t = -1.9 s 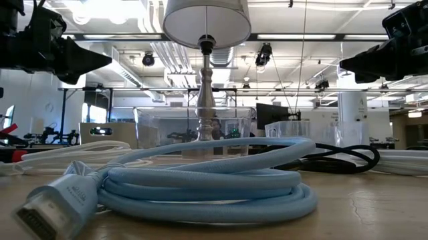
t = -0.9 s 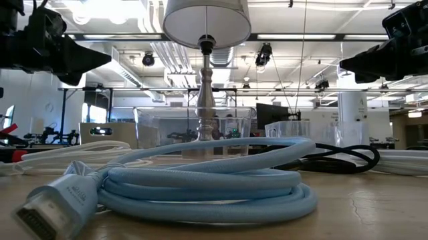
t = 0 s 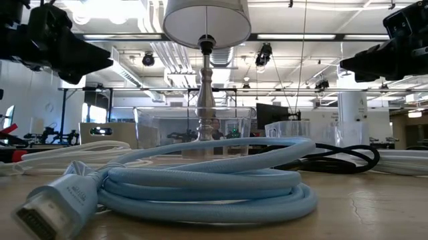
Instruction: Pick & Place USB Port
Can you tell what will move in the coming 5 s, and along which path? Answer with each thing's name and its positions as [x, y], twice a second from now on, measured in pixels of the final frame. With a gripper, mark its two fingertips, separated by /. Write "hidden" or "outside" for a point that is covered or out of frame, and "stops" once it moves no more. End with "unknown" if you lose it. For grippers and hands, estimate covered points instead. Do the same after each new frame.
black cable with red strap: [25, 154] [25, 154] [25, 154] [25, 154] [22, 155] [40, 147] [94, 81] [116, 78] hidden hidden hidden
white coiled cable: [83, 158] [83, 158] [83, 158] [83, 158] [83, 158] [83, 158] [107, 154] [108, 157] stops
robot's left gripper: [112, 70]/[109, 64] [86, 99]/[83, 91] [76, 126]/[76, 122] [53, 143]/[52, 144] [43, 157]/[41, 161] [70, 143]/[70, 144] [123, 75]/[124, 75] [132, 70]/[133, 71] [131, 103]/[133, 103] [128, 125]/[129, 126] [125, 125]/[131, 130]
robot's right gripper: [340, 65]/[340, 65] [341, 65]/[341, 65] [337, 60]/[337, 60] [333, 78]/[333, 78] [330, 86]/[330, 86] [330, 86]/[330, 86] [330, 87]/[330, 87] [326, 79]/[326, 79] [326, 80]/[326, 80] [324, 77]/[324, 77] [325, 77]/[325, 77]

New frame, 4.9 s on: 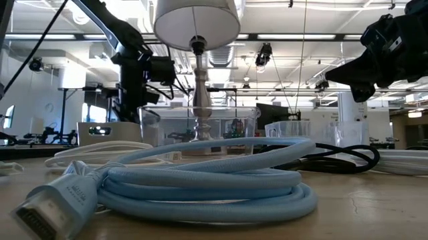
robot's left gripper: [125, 127]/[130, 131] [126, 113]/[132, 117] [139, 91]/[144, 93] [147, 69]/[149, 68] [129, 55]/[129, 53] [110, 73]/[111, 72] [89, 112]/[88, 115] [61, 147]/[59, 153] [64, 147]/[62, 152] [80, 140]/[80, 143] [134, 72]/[134, 67]
robot's right gripper: [325, 77]/[325, 77] [322, 63]/[322, 63] [321, 59]/[321, 59] [323, 38]/[323, 38] [292, 21]/[292, 21] [252, 50]/[252, 50] [226, 59]/[226, 59] [232, 45]/[230, 48] [237, 55]/[235, 57] [264, 91]/[262, 92] [303, 104]/[292, 111]

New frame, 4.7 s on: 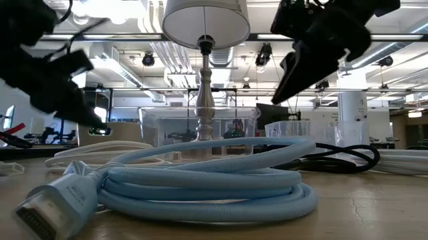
black coiled cable: [320, 159] [320, 159] [310, 159] [299, 158] [292, 138] [287, 106] [266, 21] hidden hidden hidden hidden
robot's left gripper: [106, 120]/[106, 120] [141, 53]/[142, 45] [142, 50]/[143, 42] [142, 50]/[143, 42] [142, 50]/[143, 42] [141, 48]/[141, 39] [145, 41]/[142, 32] [173, 37]/[170, 29] [200, 23]/[197, 15] [204, 9]/outside outside
robot's right gripper: [280, 100]/[275, 103] [321, 120]/[307, 125] [314, 150]/[302, 152] [297, 176]/[287, 172] [301, 172]/[298, 172] [291, 120]/[291, 120] outside outside outside outside outside

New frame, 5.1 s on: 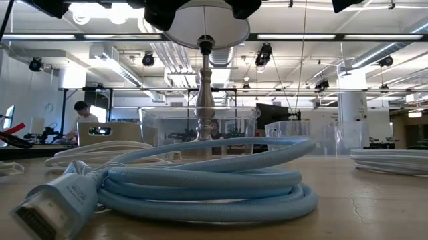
black coiled cable: hidden hidden [223, 6] [217, 17] [211, 28] [198, 41] [171, 42] [144, 44] [115, 94] [109, 119] hidden
robot's left gripper: outside outside outside outside [210, 5]/[210, 3] [206, 33]/[206, 33] [195, 25]/[195, 24] [144, 43]/[144, 43] [113, 85]/[114, 85] [108, 113]/[110, 113] [119, 124]/[126, 127]
robot's right gripper: outside outside outside outside [215, 9]/[211, 21] [224, 35]/[221, 46] [233, 57]/[230, 65] [235, 61]/[232, 69] stops

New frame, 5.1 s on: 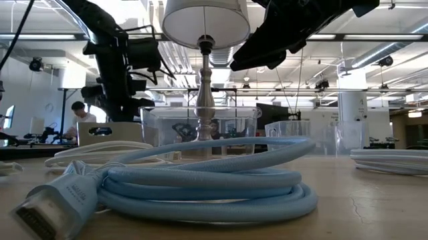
black bundled cable: [415, 151] [415, 151] [415, 151] [415, 151] [415, 151] [415, 151] [409, 148] [377, 116] [322, 85] [262, 67] [203, 49]
robot's left gripper: [121, 124]/[128, 127] [127, 102]/[134, 103] [131, 90]/[137, 90] [131, 91]/[137, 91] [131, 90]/[137, 90] [131, 90]/[137, 90] [131, 95]/[137, 95] [160, 70]/[162, 68] [162, 47]/[163, 43] [191, 52]/[191, 41] [206, 61]/[209, 52]
robot's right gripper: [234, 61]/[232, 68] [268, 68]/[265, 75] [353, 96]/[351, 97] [400, 124]/[402, 122] [408, 143]/[411, 140] [417, 159]/[421, 154] [409, 157]/[410, 156] [343, 116]/[344, 116] [254, 27]/[254, 28] [213, 12]/[214, 13] [177, 16]/[178, 18]

